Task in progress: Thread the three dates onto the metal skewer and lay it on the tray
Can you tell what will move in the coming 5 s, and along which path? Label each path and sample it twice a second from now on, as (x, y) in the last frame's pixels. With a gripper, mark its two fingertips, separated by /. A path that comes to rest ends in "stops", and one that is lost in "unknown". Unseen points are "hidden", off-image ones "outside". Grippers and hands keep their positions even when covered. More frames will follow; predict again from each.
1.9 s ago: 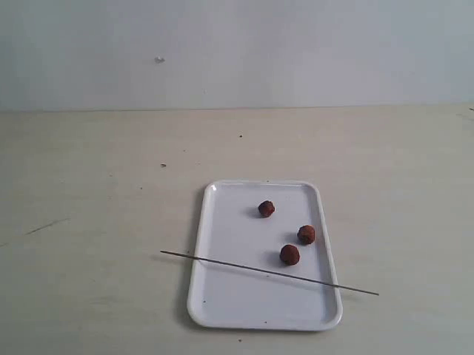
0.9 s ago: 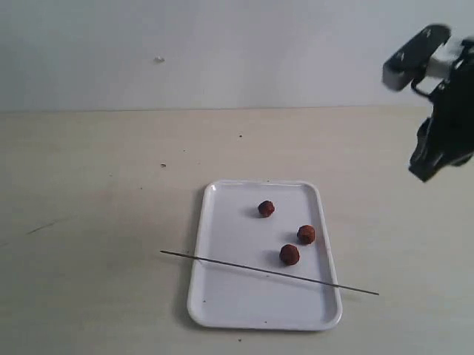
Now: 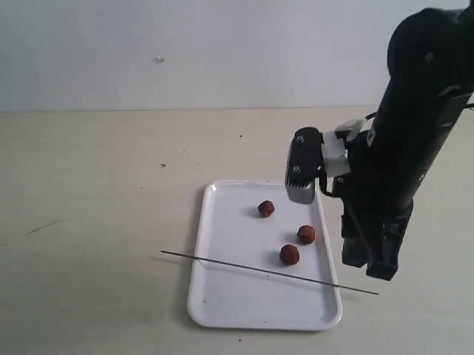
thin metal skewer: (270, 273) (270, 273) (270, 273) (270, 273) (270, 273) (270, 271) (270, 270) (297, 264) (344, 248) (383, 234) (386, 229)
robot's right gripper: (353, 260)/(354, 233) (340, 270)/(339, 241) (326, 284)/(326, 257) (324, 289)/(324, 256) (321, 285)/(322, 252) (322, 295)/(323, 263) (322, 281)/(322, 279) (329, 272)/(329, 270) (395, 294)/(396, 292) (434, 302)/(436, 301) (426, 314)/(428, 313)

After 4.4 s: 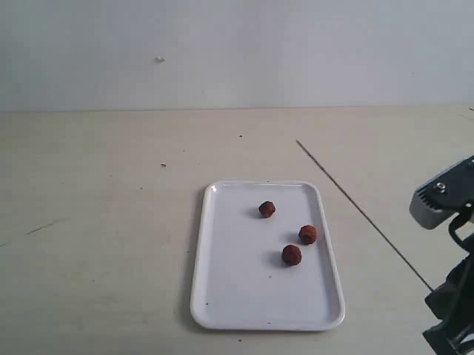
thin metal skewer: (382, 235) (385, 230) (387, 226) (387, 225) (387, 222) (387, 221) (387, 219) (387, 220) (386, 220) (392, 221) (399, 222)
robot's left gripper: outside outside outside outside outside (69, 203)/(69, 204) (106, 211)/(106, 211) (106, 211)/(106, 211) (106, 211)/(106, 211) (133, 209)/(134, 209) (204, 224)/(207, 227)
robot's right gripper: (432, 309)/(434, 307) (424, 316)/(426, 315) (428, 315)/(430, 314) (427, 313)/(429, 312) (427, 308)/(429, 307) (427, 308)/(429, 307) (426, 305)/(428, 304) (426, 306)/(428, 305) (424, 307)/(426, 306) (423, 306)/(425, 306) (430, 310)/(432, 309)

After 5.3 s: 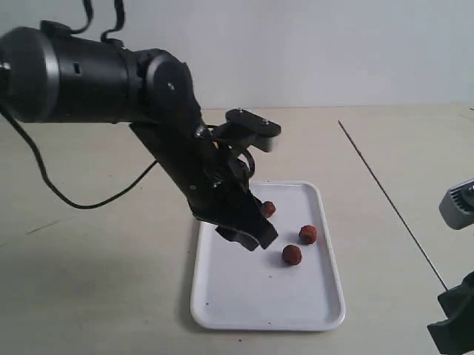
thin metal skewer: (404, 223) (418, 210) (429, 211) (433, 211) (433, 210) (433, 210) (433, 210) (435, 209) (431, 216) (400, 255) (382, 256)
white rectangular tray: (267, 256) (267, 256) (267, 256) (267, 256) (267, 256) (267, 256) (259, 256) (251, 256) (247, 256) stops
red date: (292, 255) (292, 255) (292, 255) (292, 255) hidden hidden hidden hidden hidden hidden (222, 186)
red date: (308, 234) (308, 234) hidden hidden hidden hidden hidden (296, 237) (292, 238) stops
red date: (267, 209) hidden hidden hidden hidden hidden hidden hidden (257, 209) stops
robot's left gripper: (239, 230)/(258, 247) (274, 232)/(299, 254) (270, 235)/(296, 260) (276, 229)/(302, 254) (281, 241)/(310, 269) (278, 244)/(305, 274) (281, 251)/(296, 268) (247, 238)/(253, 260) (235, 189)/(236, 211) (209, 174)/(205, 195) (230, 182)/(218, 203)
robot's right gripper: (443, 308)/(445, 307) (467, 289)/(469, 288) outside outside outside outside outside outside outside outside (469, 293)/(469, 290)

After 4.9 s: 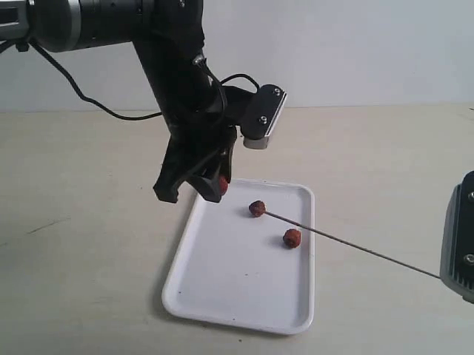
thin metal skewer: (384, 257) (374, 256) (373, 234) (367, 232) (358, 229) (352, 228) (341, 224) (324, 222) (304, 209) (302, 207) (302, 202)
red date: (219, 185) (234, 192) (236, 192) (236, 192) (237, 193) (237, 193) (240, 194) (244, 197) (247, 197) (252, 194) (261, 190)
robot's left gripper: (225, 181)/(214, 201) (243, 188)/(228, 209) (245, 189)/(228, 209) (246, 189)/(229, 209) (247, 190)/(229, 209) (247, 190)/(229, 209) (248, 190)/(230, 210) (255, 195)/(237, 214) (259, 197)/(241, 217) (261, 196)/(244, 216) (275, 181)/(260, 208)
robot's right gripper: (473, 298)/(473, 295) (462, 291)/(462, 288) (456, 267)/(457, 264) (448, 263)/(448, 261) (437, 253)/(437, 251) (436, 257)/(436, 255) (415, 251)/(416, 250) (371, 243)/(371, 241) (344, 227)/(345, 225) (343, 227)/(344, 225) (341, 221)/(342, 219)

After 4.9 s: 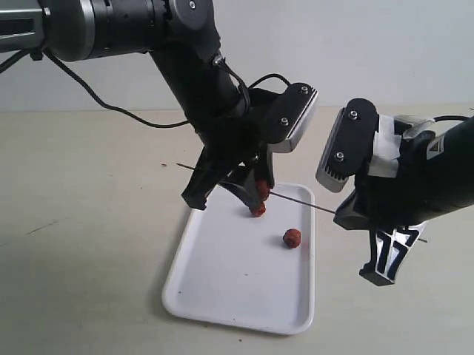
thin metal skewer: (302, 203) (303, 202) (303, 201) (310, 201) (339, 217) (389, 208) (467, 184) (473, 181) (473, 174) stops
red date: (260, 190) (262, 190) (265, 190) (271, 190) (296, 205) (346, 188) (448, 175) (456, 174) (461, 171) stops
robot's left gripper: (270, 187)/(256, 208) (278, 175)/(263, 208) (275, 169)/(261, 202) (270, 168)/(256, 202) (246, 123)/(235, 159) (188, 110)/(198, 134) (210, 159)/(234, 168) (221, 162)/(248, 175) (250, 190)/(278, 213) (275, 206)/(309, 230) (268, 212)/(302, 234)
robot's right gripper: (342, 222)/(342, 220) (341, 221)/(342, 219) (342, 220)/(343, 219) (346, 220)/(347, 218) (367, 230)/(367, 229) (409, 227)/(410, 226) outside outside outside stops

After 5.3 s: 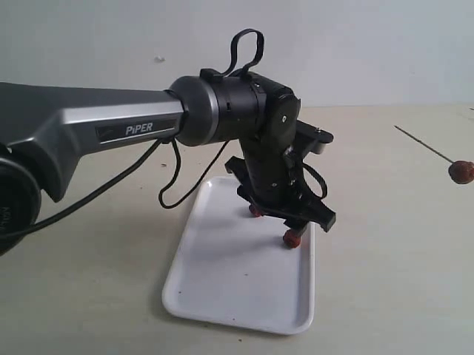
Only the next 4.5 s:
robot's left gripper: (268, 213)/(303, 235) (277, 215)/(312, 238) (276, 224)/(310, 247) (275, 227)/(308, 250) (278, 229)/(305, 248) (276, 232)/(304, 249) (275, 233)/(304, 250) (279, 235)/(299, 247) stops

